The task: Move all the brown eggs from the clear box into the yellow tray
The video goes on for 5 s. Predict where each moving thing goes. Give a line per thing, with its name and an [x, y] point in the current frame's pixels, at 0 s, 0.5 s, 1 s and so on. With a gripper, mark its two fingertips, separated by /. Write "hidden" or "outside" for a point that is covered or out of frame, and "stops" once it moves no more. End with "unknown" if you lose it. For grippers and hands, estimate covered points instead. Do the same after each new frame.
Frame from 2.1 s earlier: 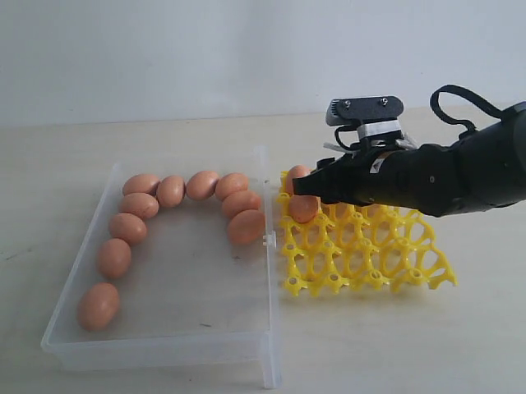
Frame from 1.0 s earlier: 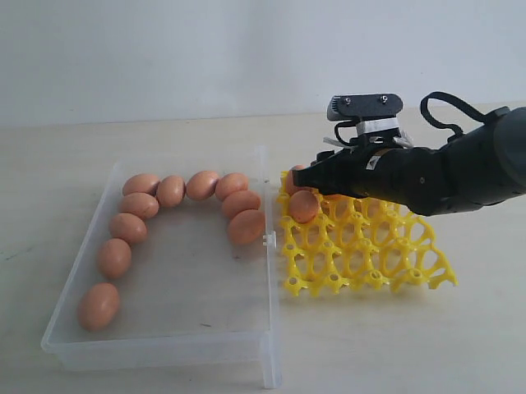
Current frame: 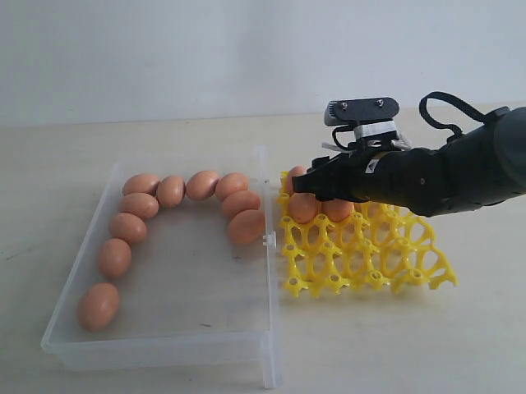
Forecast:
brown egg: [247, 227] [247, 227] [247, 227] [247, 227] [247, 227] [244, 231] [231, 244] [231, 241] [234, 245] [227, 199] [221, 165]
robot's right gripper: [309, 177]/[347, 172] [289, 171]/[323, 164] [180, 194]/[210, 178] [127, 199]/[166, 184] [196, 221]/[233, 211] [217, 217]/[253, 206] [211, 241]/[248, 233] [210, 244]/[246, 237] [212, 247]/[245, 238] [191, 216]/[224, 204] [251, 129]/[287, 119]

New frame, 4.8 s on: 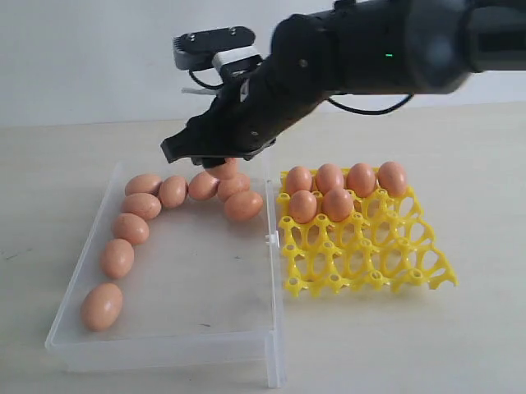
brown egg: [221, 165] hidden [366, 184] [367, 191] [369, 198] [371, 204] stops
robot's right gripper: [191, 157]/[226, 145] [365, 144]/[402, 142] [356, 168]/[389, 168] [354, 173]/[387, 173] [353, 167]/[386, 167] [351, 182]/[384, 182] [350, 181]/[382, 180] [346, 177]/[385, 175] [341, 163]/[362, 160] [225, 176]/[225, 176] [168, 180]/[203, 175]

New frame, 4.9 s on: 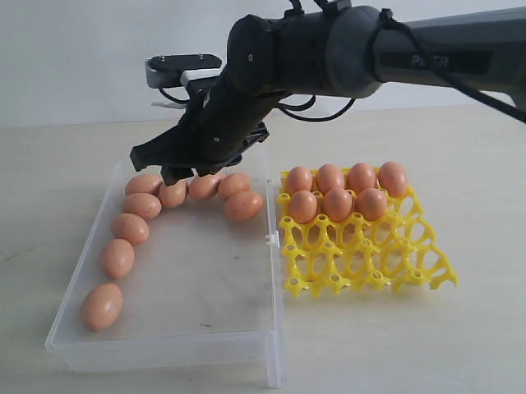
brown egg: [243, 206] [246, 207] [251, 212] [246, 227] [243, 242] [231, 248] [230, 249] [228, 250] [218, 227] [252, 181] [369, 160]
robot's right gripper: [166, 181]/[200, 173] [202, 193]/[234, 190] [216, 193]/[248, 187] [226, 214]/[257, 206] [222, 235]/[255, 226] [211, 248]/[254, 237] [208, 245]/[250, 234] [205, 251]/[238, 242] [193, 230]/[225, 219] [203, 157]/[239, 149] [352, 130]/[388, 130]

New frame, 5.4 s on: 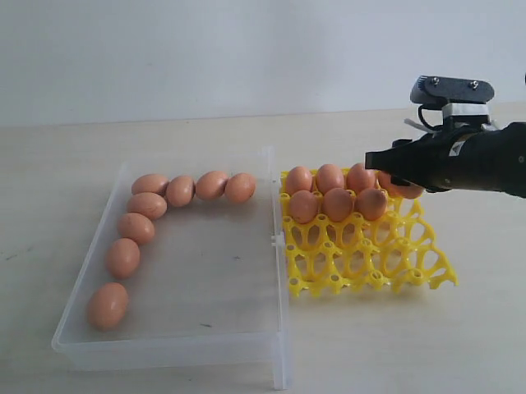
brown egg: [407, 184] [400, 183] [402, 191] [403, 199] stops
robot's right gripper: [383, 163]/[417, 165] [382, 163]/[414, 163] [381, 167]/[413, 166] [380, 179]/[412, 178] [379, 182]/[411, 181] [375, 177]/[413, 176] [380, 158]/[415, 158] [283, 172]/[283, 172] [138, 229]/[179, 213] [100, 270]/[145, 266] [85, 288]/[132, 284]

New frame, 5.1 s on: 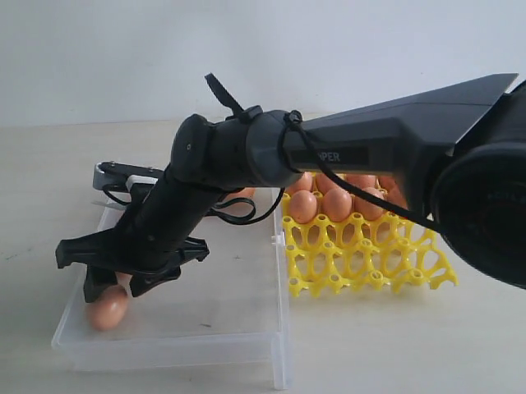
brown egg: [108, 306] [113, 304] [118, 300] [122, 284] [126, 268] [163, 229] [213, 185] hidden [307, 215] [303, 221] [303, 224]
robot's right gripper: [87, 293]/[133, 289] [90, 306]/[136, 303] [92, 298]/[137, 295] [94, 291]/[137, 287] [98, 292]/[136, 285] [124, 228]/[162, 218] [239, 151]/[276, 147] [284, 171]/[318, 169] [287, 196]/[320, 192] [281, 206]/[314, 202] [279, 210]/[312, 205]

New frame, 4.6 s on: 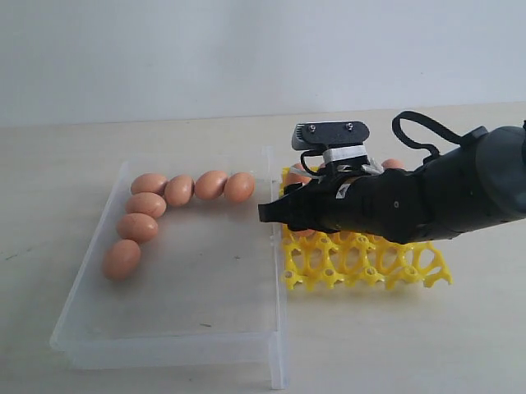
brown egg: [121, 259] [121, 259] [121, 259] [121, 259] [121, 259] [121, 259] [121, 259] [122, 258] [127, 250] [163, 215] [283, 181]
robot's right gripper: [280, 206]/[313, 202] [274, 196]/[309, 191] [266, 198]/[300, 191] [166, 182]/[203, 171] [113, 214]/[157, 211] [98, 240]/[141, 244] [101, 242]/[143, 246] [105, 248]/[146, 252] [108, 247]/[145, 250] [137, 211]/[175, 207] [283, 169]/[320, 166]

